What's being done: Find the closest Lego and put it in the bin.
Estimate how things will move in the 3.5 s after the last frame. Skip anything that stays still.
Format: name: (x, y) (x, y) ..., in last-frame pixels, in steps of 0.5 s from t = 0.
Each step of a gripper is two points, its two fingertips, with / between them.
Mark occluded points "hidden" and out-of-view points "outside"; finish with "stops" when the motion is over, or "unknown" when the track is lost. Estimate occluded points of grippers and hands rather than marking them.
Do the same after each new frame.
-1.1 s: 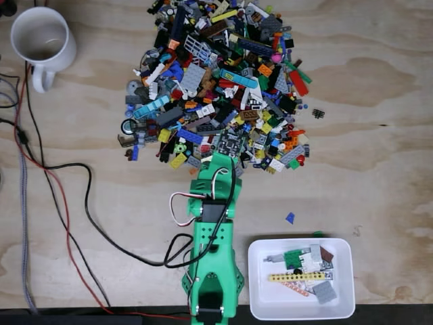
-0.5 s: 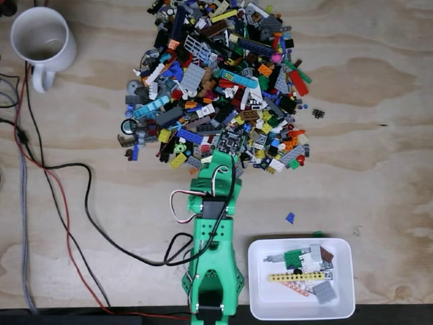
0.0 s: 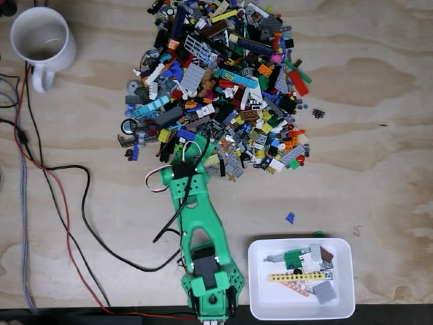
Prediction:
gripper: (195, 179)/(189, 172) (183, 172)/(177, 164) (184, 172)/(179, 166) (180, 169)/(178, 167) (182, 168)/(181, 168) (260, 175)/(260, 174) (305, 258)/(305, 257) (316, 236)/(315, 225)

